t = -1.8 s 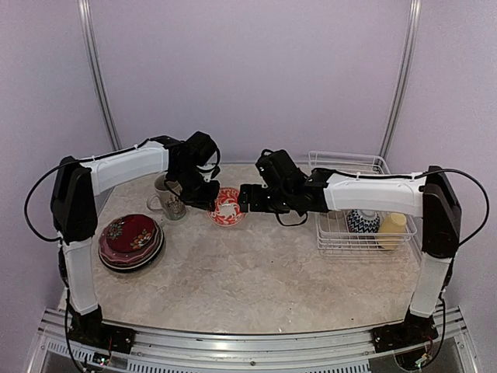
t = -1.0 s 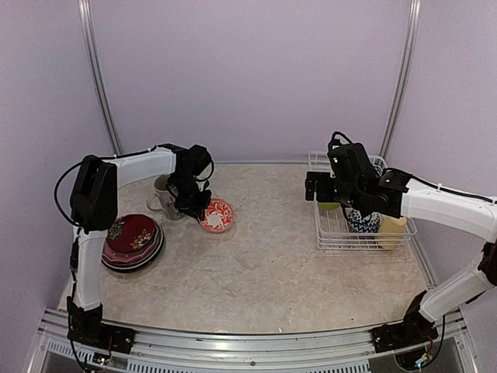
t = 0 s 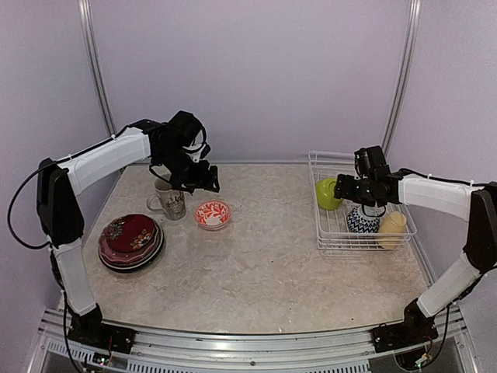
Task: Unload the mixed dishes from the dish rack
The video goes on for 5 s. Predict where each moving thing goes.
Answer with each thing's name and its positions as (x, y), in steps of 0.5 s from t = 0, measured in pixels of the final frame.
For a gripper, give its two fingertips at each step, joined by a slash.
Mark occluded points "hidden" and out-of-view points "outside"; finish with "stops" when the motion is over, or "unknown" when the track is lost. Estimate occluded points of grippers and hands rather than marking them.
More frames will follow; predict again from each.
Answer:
lime green bowl: (329, 194) (330, 194) (330, 194) (330, 193) (337, 199) (342, 211) (342, 213) (340, 212) (336, 204) (325, 184) (271, 196)
robot's left gripper: (194, 191)/(218, 191) (197, 184)/(225, 186) (198, 182)/(225, 185) (198, 182)/(225, 185) (200, 183)/(228, 187) (200, 183)/(228, 187) (201, 183)/(229, 187) (202, 181)/(230, 185) (202, 181)/(230, 185) (207, 184)/(234, 188) (221, 186)/(237, 186)
robot's right gripper: (336, 189)/(359, 195) (335, 182)/(350, 185) (337, 189)/(347, 190) (343, 198)/(354, 199) (352, 205)/(365, 206) (343, 192)/(367, 200) (347, 203)/(362, 207) (349, 213)/(355, 214) (356, 206)/(357, 206) (346, 177)/(347, 177) (282, 192)/(283, 192)

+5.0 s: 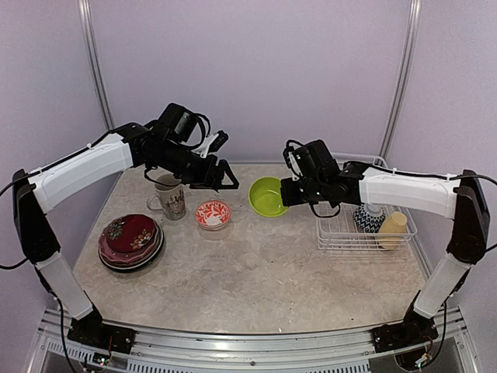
lime green bowl: (269, 197) (247, 198) (239, 200) (225, 197) (212, 204) (212, 210) stops
robot's left gripper: (221, 186)/(237, 186) (227, 198)/(235, 198) (223, 201)/(225, 201) (209, 194)/(209, 194) (195, 204)/(196, 204) (194, 210)/(198, 210) (191, 204)/(210, 204) (200, 181)/(221, 182) (198, 175)/(223, 176) (201, 176)/(226, 177) (199, 176)/(228, 177)
robot's right gripper: (282, 192)/(283, 192) (262, 193)/(263, 192) (255, 194)/(256, 194) (255, 189)/(284, 183) (280, 187)/(311, 183) (285, 185)/(318, 181) (310, 186)/(345, 184) (358, 197)/(391, 197) (384, 207)/(414, 209) (382, 216)/(411, 219) (377, 223)/(403, 227)

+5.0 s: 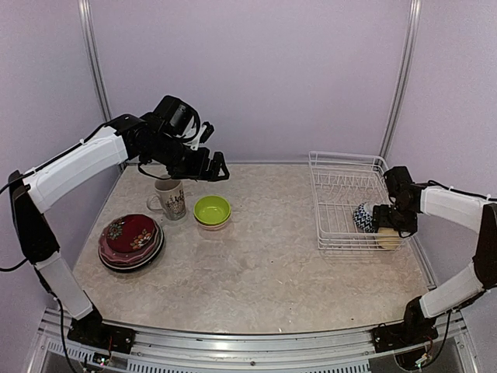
pale yellow mug: (391, 231) (390, 230) (388, 212) (333, 196) (277, 180) (256, 169) (251, 168) (245, 187) (219, 202) (178, 229) (177, 235)
robot's left gripper: (199, 176)/(228, 177) (200, 176)/(228, 177) (200, 177)/(229, 178) (224, 177)/(233, 162) (237, 178)/(236, 159) (245, 182)/(244, 168) (242, 167)/(241, 166) (243, 181)/(244, 179) (228, 199)/(230, 199) (186, 226)/(188, 226) (185, 235)/(191, 235)
robot's right gripper: (377, 224)/(404, 227) (381, 222)/(402, 225) (384, 200)/(405, 205) (345, 178)/(356, 187) (274, 171)/(285, 176) (250, 167)/(261, 169) (251, 165)/(259, 167) (284, 156)/(305, 162) (309, 178)/(339, 178) (319, 184)/(352, 181) (327, 186)/(360, 182)

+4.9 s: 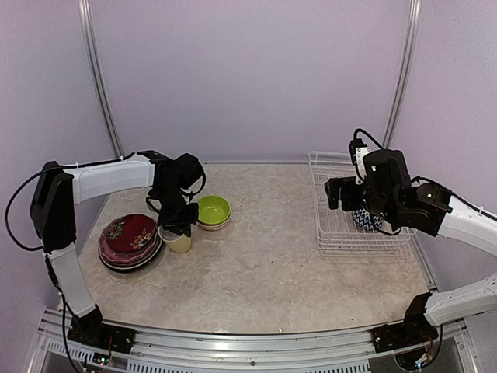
blue and white zigzag bowl: (367, 218) (367, 218) (367, 218) (367, 218) (367, 218) (350, 220) (335, 221) stops
robot's left gripper: (186, 236)/(190, 235) (176, 225)/(197, 224) (192, 155)/(212, 151) (193, 163)/(216, 160) (192, 157)/(215, 155) (196, 162)/(219, 160) (199, 167)/(223, 166) (200, 168)/(225, 168) stops
robot's right gripper: (326, 186)/(359, 182) (331, 187)/(364, 183) (346, 190)/(380, 190) (365, 198)/(395, 200) (361, 205)/(387, 207) (344, 204)/(364, 204) (324, 190)/(349, 194) (337, 204)/(356, 219) (337, 212)/(354, 230) (337, 210)/(351, 229) (340, 210)/(349, 223)

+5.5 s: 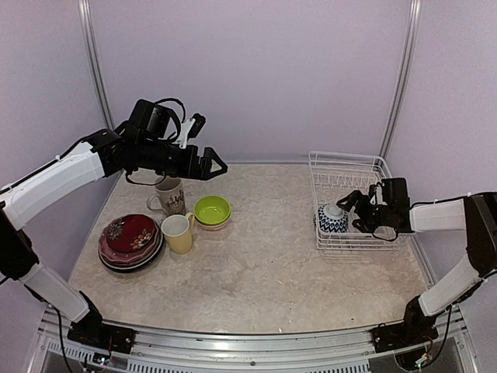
blue and white zigzag bowl: (332, 219) (332, 219) (332, 217) (332, 215) (332, 213) (331, 209) (330, 201) (327, 197) (327, 188) (333, 169) (283, 171)
robot's left gripper: (201, 168)/(226, 170) (201, 169)/(226, 170) (202, 169)/(227, 170) (202, 169)/(227, 171) (202, 169)/(228, 171) (202, 169)/(228, 171) (202, 170)/(228, 172) (203, 170)/(228, 172) (203, 172)/(228, 173) (202, 172)/(228, 174) (169, 153)/(196, 150)
robot's right gripper: (338, 203)/(353, 222) (332, 207)/(346, 229) (329, 209)/(343, 233) (327, 205)/(338, 229) (333, 200)/(342, 223) (334, 192)/(341, 213) (332, 191)/(334, 203) (333, 188)/(334, 193) (329, 185)/(329, 185) (329, 162)/(330, 162) (273, 178)/(273, 178)

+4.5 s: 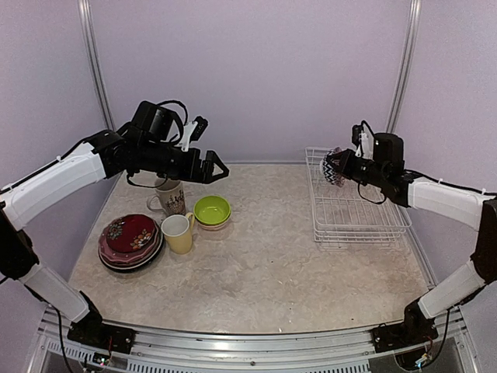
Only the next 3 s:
blue and white zigzag bowl: (333, 167) (278, 172) (212, 189) (210, 206) stops
robot's left gripper: (201, 171)/(227, 173) (165, 151)/(192, 148) (129, 135)/(156, 126) (130, 135)/(156, 125) (129, 135)/(157, 127) (97, 101)/(121, 91) (77, 99)/(104, 88)
robot's right gripper: (327, 159)/(327, 159) (268, 180)/(269, 180) (208, 199)/(208, 199) (204, 218)/(205, 216) (223, 201)/(247, 178) (341, 132)/(377, 126) (387, 106)/(422, 107)

